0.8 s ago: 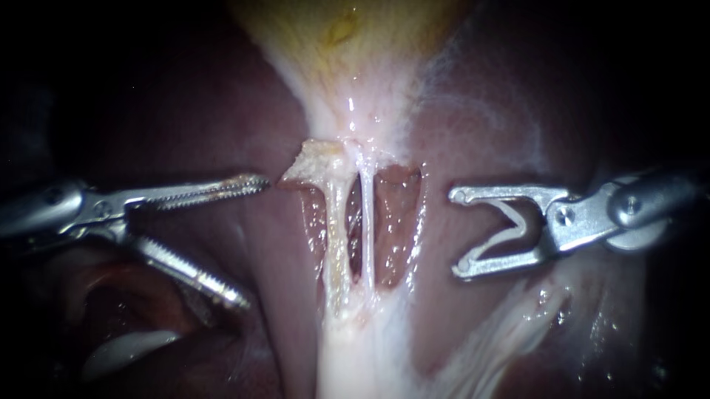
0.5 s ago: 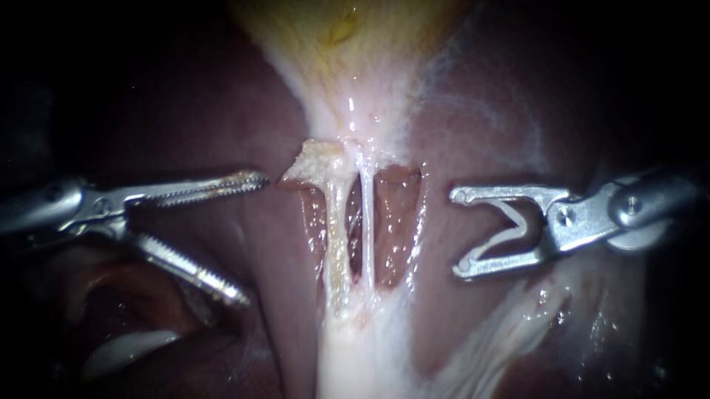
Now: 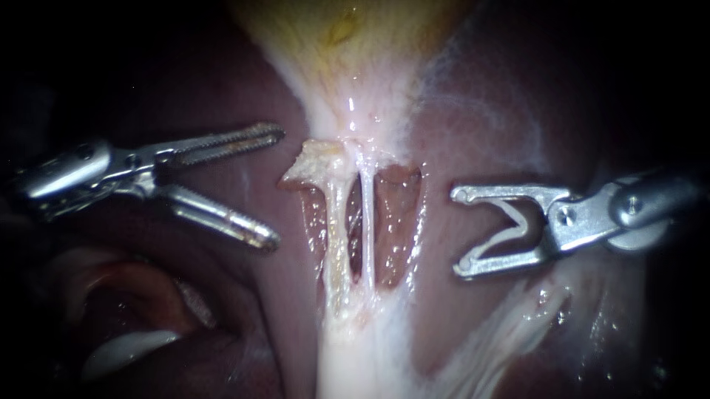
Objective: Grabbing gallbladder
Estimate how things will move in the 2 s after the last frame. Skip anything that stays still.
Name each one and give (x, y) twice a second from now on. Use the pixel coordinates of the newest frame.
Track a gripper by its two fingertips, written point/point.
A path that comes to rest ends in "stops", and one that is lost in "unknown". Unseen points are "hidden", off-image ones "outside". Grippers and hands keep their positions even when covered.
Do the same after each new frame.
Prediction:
left gripper: (281, 132)/(275, 244) (314, 137)/(321, 198) (297, 142)/(301, 183) (280, 147)/(282, 169) (270, 150)/(271, 160)

